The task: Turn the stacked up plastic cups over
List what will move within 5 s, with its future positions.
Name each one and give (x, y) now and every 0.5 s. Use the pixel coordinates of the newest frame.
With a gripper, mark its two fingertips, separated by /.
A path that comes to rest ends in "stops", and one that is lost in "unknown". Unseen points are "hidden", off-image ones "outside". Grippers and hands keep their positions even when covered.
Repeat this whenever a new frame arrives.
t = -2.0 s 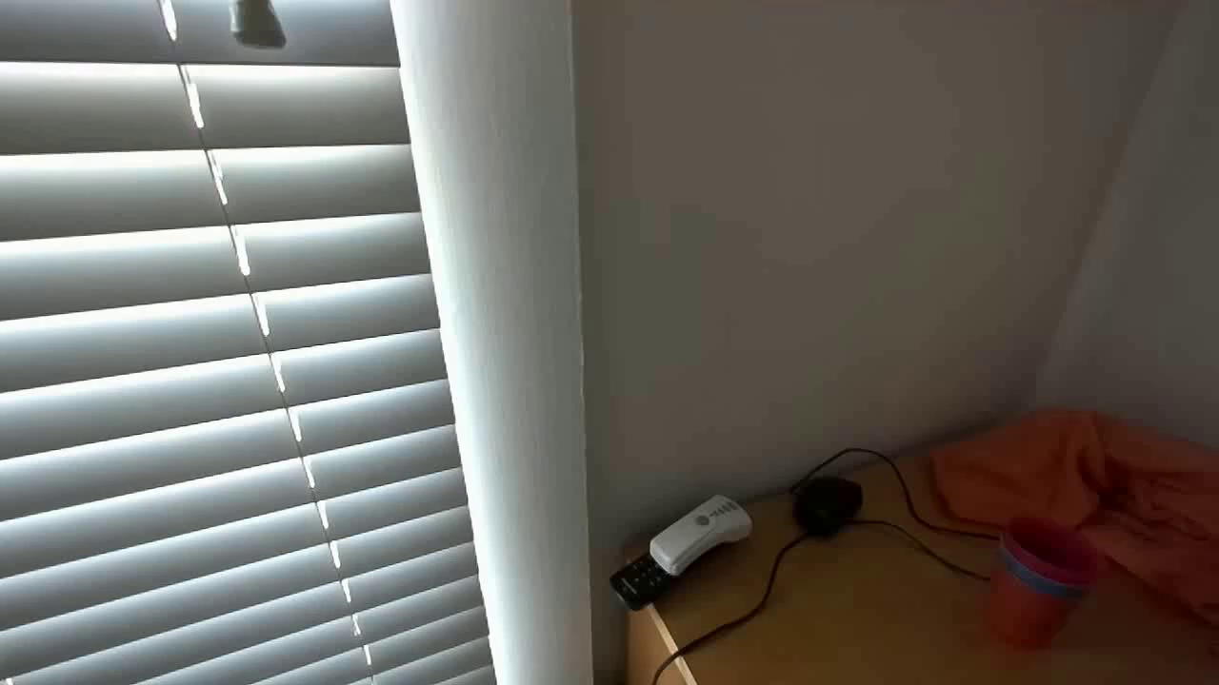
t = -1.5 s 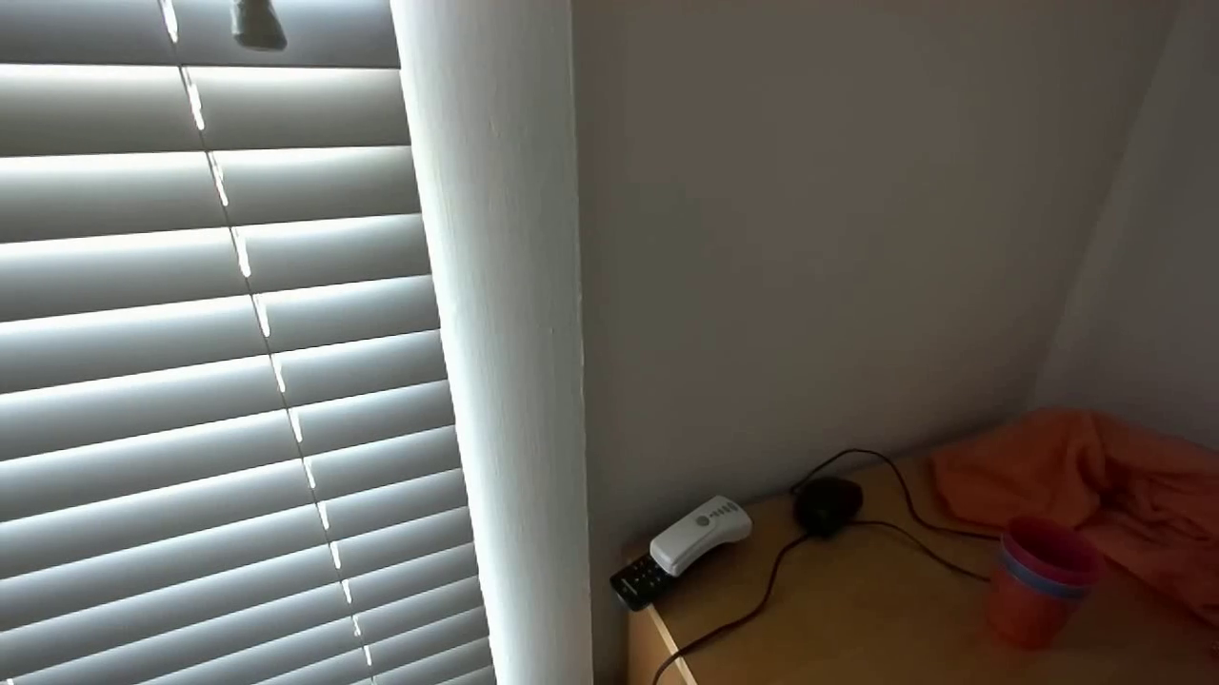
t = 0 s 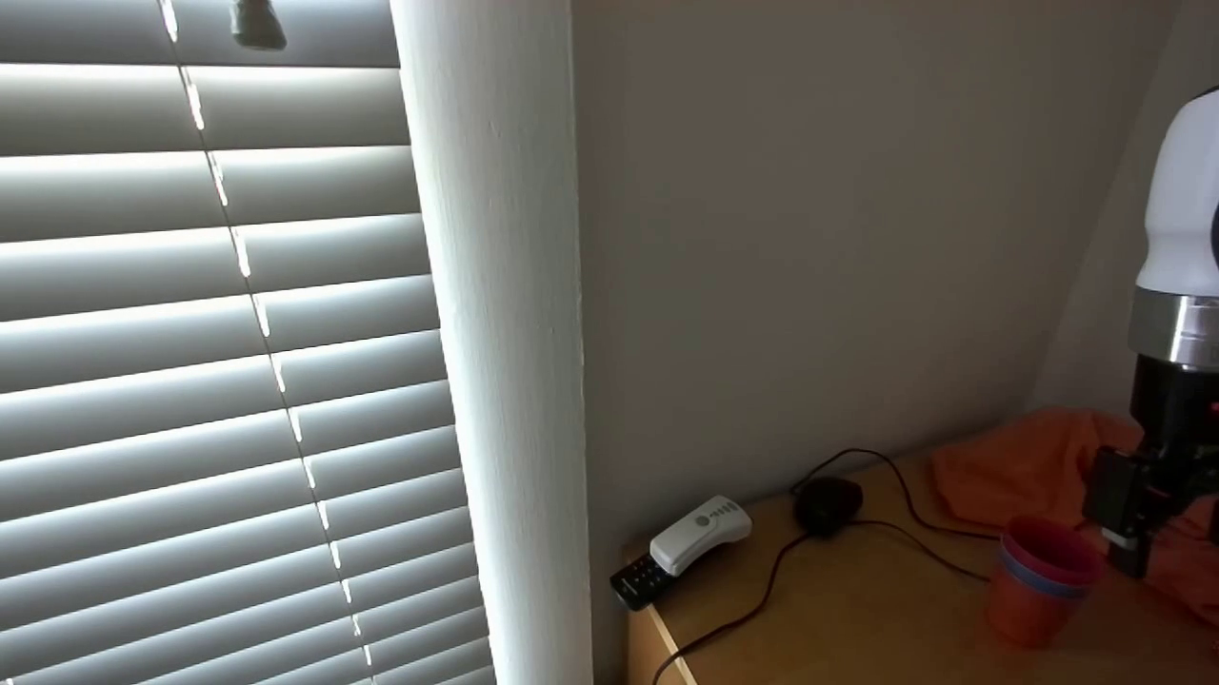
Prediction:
stack of plastic cups: (1040, 582) (1040, 582) (1040, 582) (1038, 584) (1056, 591) (1077, 599) (1099, 607) (1074, 607) (1080, 610) (1095, 616) (1107, 622)
black robot gripper: (1126, 573)/(1211, 544) (1045, 560)/(1129, 539) (1020, 566)/(1104, 545) (1004, 583)/(1075, 560) (1020, 595)/(1082, 570) (1045, 606)/(1098, 578) (1070, 616)/(1114, 586) (1036, 633)/(1091, 597) (1025, 651)/(1080, 611) (1014, 671)/(1067, 628) (997, 678)/(1051, 636)

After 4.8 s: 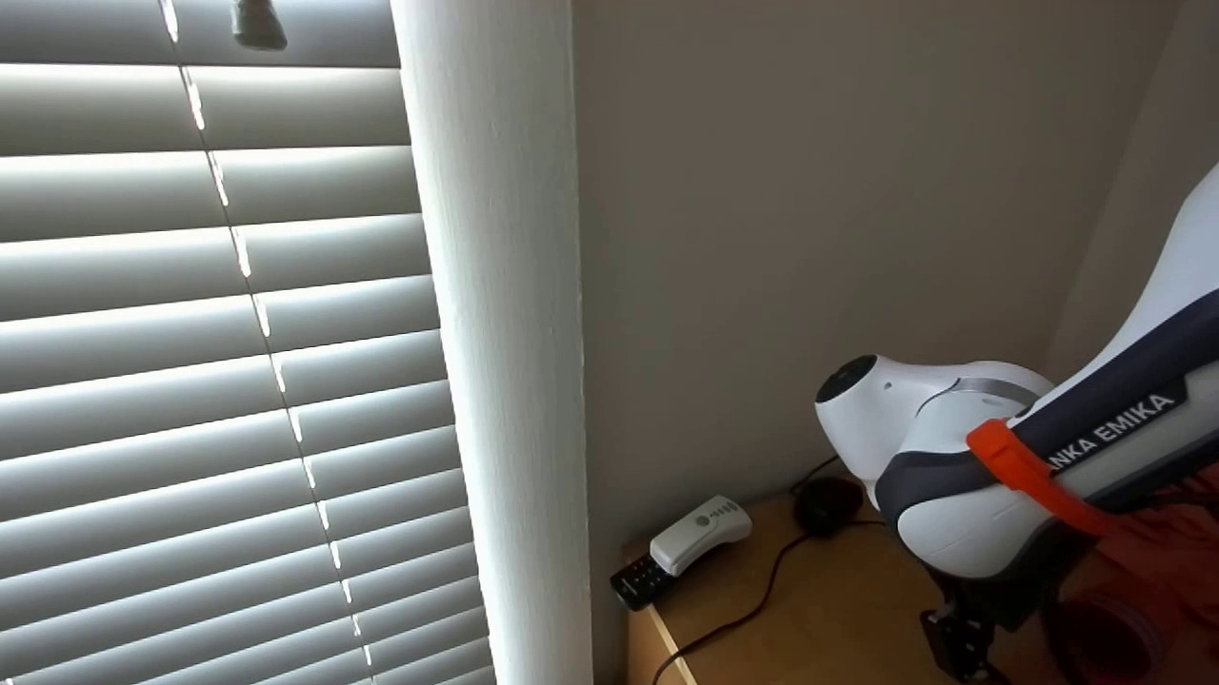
stack of plastic cups: (1112, 622) (1100, 622) (1086, 613) (1074, 607) (1074, 607) (1074, 607) (1076, 605) (1078, 604) (1073, 598) (1027, 599) (979, 594)
black robot gripper: (1004, 683)/(1057, 641) (989, 669)/(1046, 627) (1002, 624)/(1076, 590) (1013, 583)/(1107, 558) (1026, 564)/(1141, 554) (1046, 556)/(1170, 563) (1047, 566)/(1165, 583) (1047, 577)/(1160, 602) (1041, 578)/(1136, 608) (997, 577)/(1083, 608) (953, 567)/(1034, 599)

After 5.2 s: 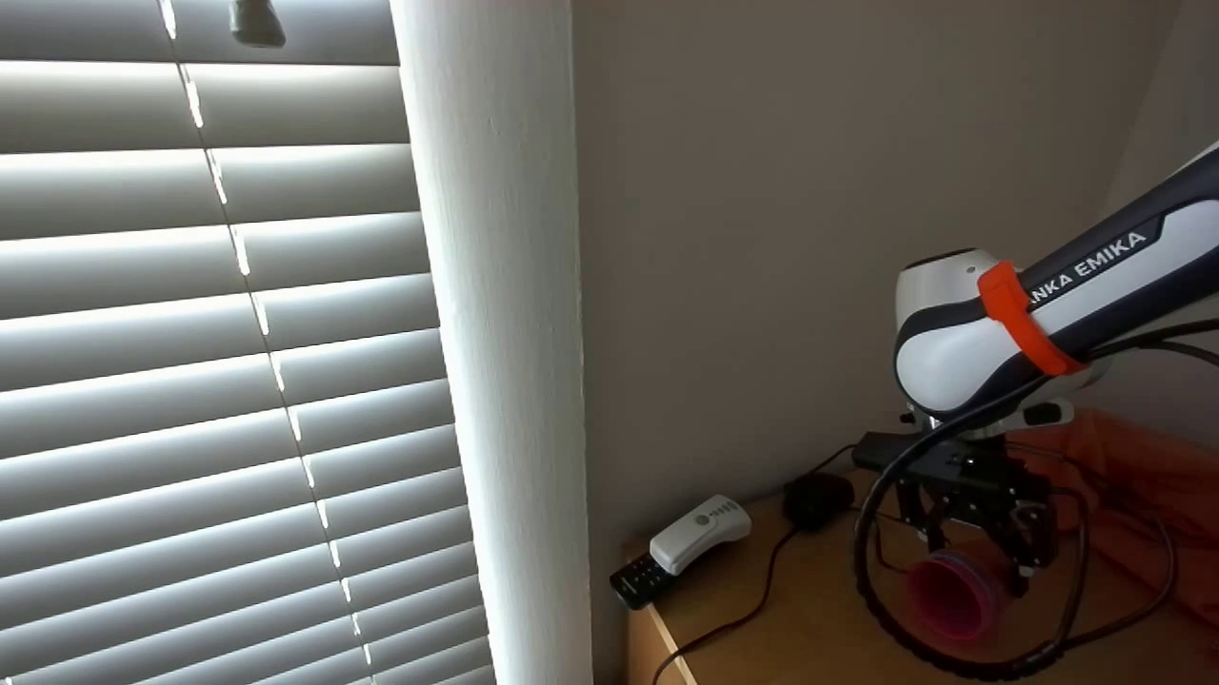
stack of plastic cups: (962, 590) (973, 567) (990, 552) (1011, 553) (1055, 563) (1052, 573) (1034, 582) (1016, 587) (1002, 586) stops
black robot gripper: (937, 561)/(1017, 594) (957, 536)/(1028, 567) (976, 518)/(1043, 550) (997, 518)/(1061, 553) (1038, 525)/(1100, 561) (1035, 536)/(1092, 571) (1018, 546)/(1072, 580) (1001, 551)/(1054, 585) (987, 550)/(1040, 584) (983, 547)/(1039, 581) (987, 544)/(1049, 579)

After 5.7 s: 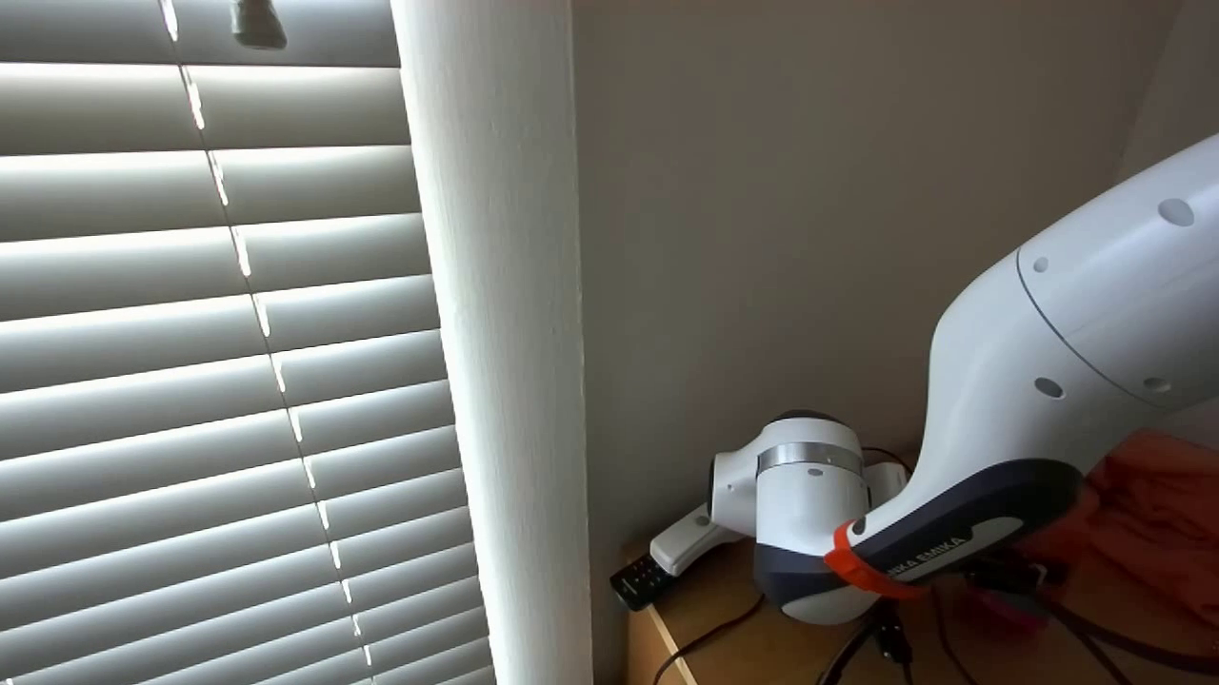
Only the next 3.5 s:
black robot gripper: (992, 540)/(1063, 577) (988, 531)/(1066, 578) (987, 523)/(1068, 579) (989, 503)/(1066, 559) (996, 461)/(1066, 514) (1021, 453)/(1108, 502) (1026, 458)/(1130, 506) (1006, 474)/(1124, 516)

